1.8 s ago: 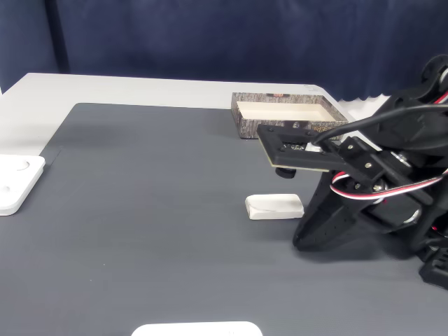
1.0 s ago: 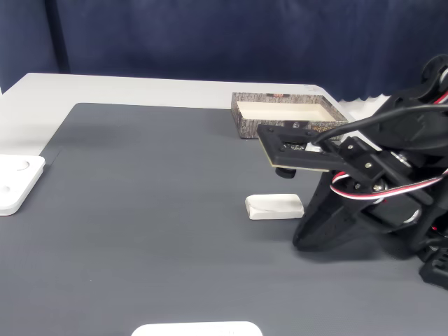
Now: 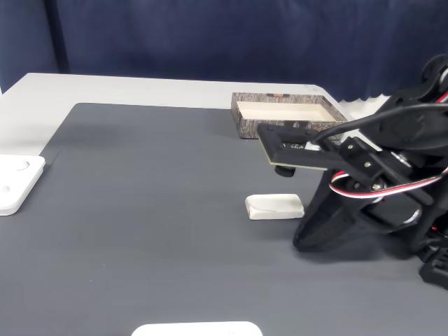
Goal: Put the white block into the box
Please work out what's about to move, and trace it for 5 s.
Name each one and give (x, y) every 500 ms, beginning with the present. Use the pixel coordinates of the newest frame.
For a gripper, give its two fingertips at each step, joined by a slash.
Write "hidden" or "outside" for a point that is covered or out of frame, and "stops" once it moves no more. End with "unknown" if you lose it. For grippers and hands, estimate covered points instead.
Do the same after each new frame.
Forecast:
gripper: (321, 257)/(320, 257) (331, 230)/(330, 229) (311, 200)/(310, 200) (301, 203)/(301, 202) (285, 193)/(258, 175) (286, 197)/(264, 180) (287, 203)/(266, 187) (283, 207)/(263, 190) (282, 210)/(262, 194) (287, 216)/(267, 200) (289, 218)/(277, 209)

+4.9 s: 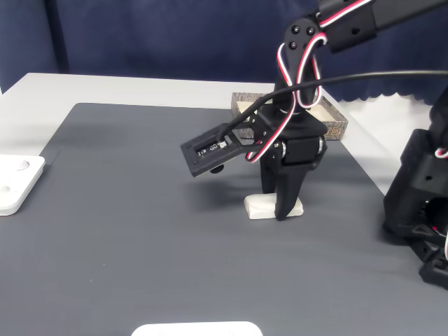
white block: (274, 206) (282, 170) (290, 135) (296, 107) (300, 90) (287, 97) (285, 103) (282, 110) (281, 115) (280, 118) (280, 119)
gripper: (289, 218)/(277, 208) (296, 215)/(285, 206) (305, 170)/(295, 162) (304, 113)/(301, 107) (297, 96)/(301, 92) (282, 101)/(288, 98) (279, 103)/(287, 101) (274, 115)/(282, 113) (273, 115)/(281, 113) (273, 119)/(283, 117) (272, 117)/(290, 114)

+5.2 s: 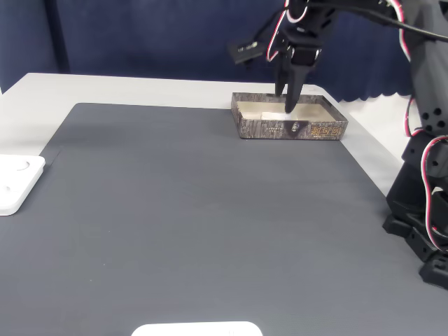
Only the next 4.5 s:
gripper: (272, 103)/(292, 99) (281, 67)/(301, 62) (270, 87)/(268, 68) (294, 176)/(281, 170) (329, 231)/(329, 231) (315, 249)/(314, 249) (318, 262)/(318, 261) (324, 263)/(323, 263) (321, 257)/(320, 257) (321, 257)/(320, 257)

